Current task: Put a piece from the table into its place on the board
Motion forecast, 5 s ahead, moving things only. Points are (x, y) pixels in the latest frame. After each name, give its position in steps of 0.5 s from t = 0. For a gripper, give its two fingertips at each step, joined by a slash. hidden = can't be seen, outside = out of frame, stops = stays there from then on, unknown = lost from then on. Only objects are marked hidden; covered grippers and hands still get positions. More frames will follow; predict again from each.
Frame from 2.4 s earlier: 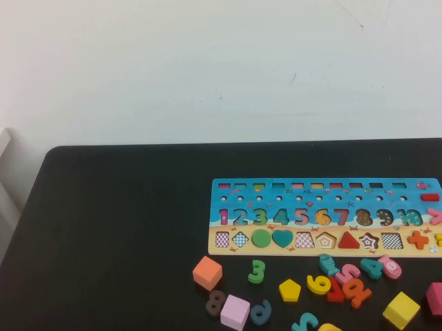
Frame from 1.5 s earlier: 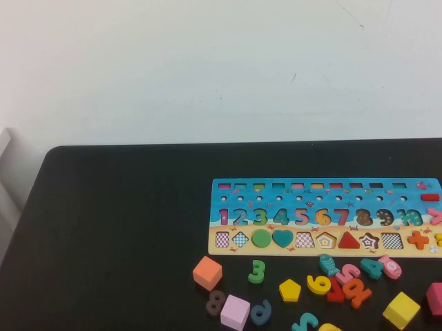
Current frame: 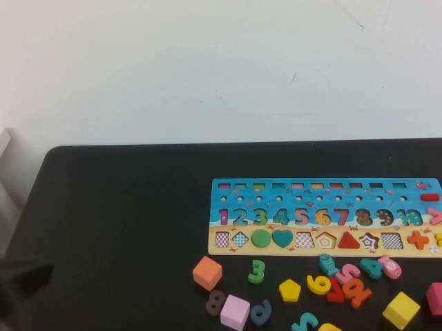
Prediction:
robot's left gripper: (53, 272)/(53, 272) (151, 229)/(151, 229) (238, 226)/(238, 227) (273, 256)/(278, 285) (277, 255)/(282, 284) (279, 254)/(283, 283) (279, 254)/(284, 283) (273, 276)/(276, 304) (287, 269)/(295, 307) (298, 265)/(306, 303) (294, 277)/(301, 314)

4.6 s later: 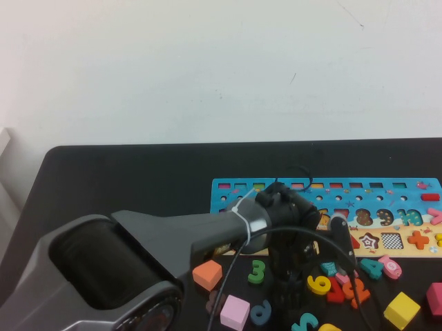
robot's left gripper: (296, 270)/(304, 307) (294, 279)/(302, 312) (290, 288)/(293, 306) (317, 236)/(323, 255) (327, 237)/(332, 254) (333, 233)/(340, 249) (331, 230)/(339, 246) (325, 240)/(333, 256) (338, 235)/(347, 250) (335, 236)/(343, 252) (334, 234)/(342, 250)

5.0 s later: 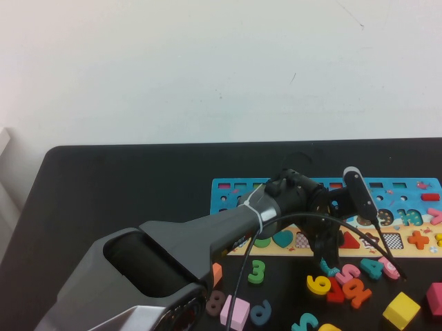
robot's left gripper: (334, 234)/(342, 250) (334, 233)/(343, 249) (331, 235)/(343, 255) (329, 237)/(340, 257) (331, 246)/(336, 256) (343, 232)/(348, 243) (340, 218)/(340, 219) (279, 224)/(279, 224) (170, 263)/(170, 263) (40, 286)/(40, 286) (11, 317)/(11, 317)

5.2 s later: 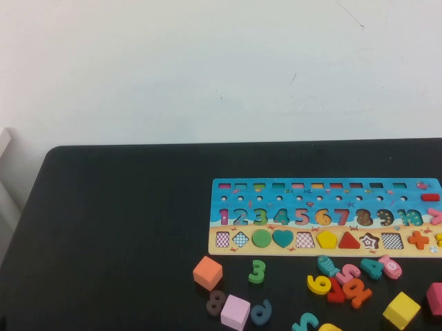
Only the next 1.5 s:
robot's left gripper: (4, 319)/(4, 319) outside outside outside

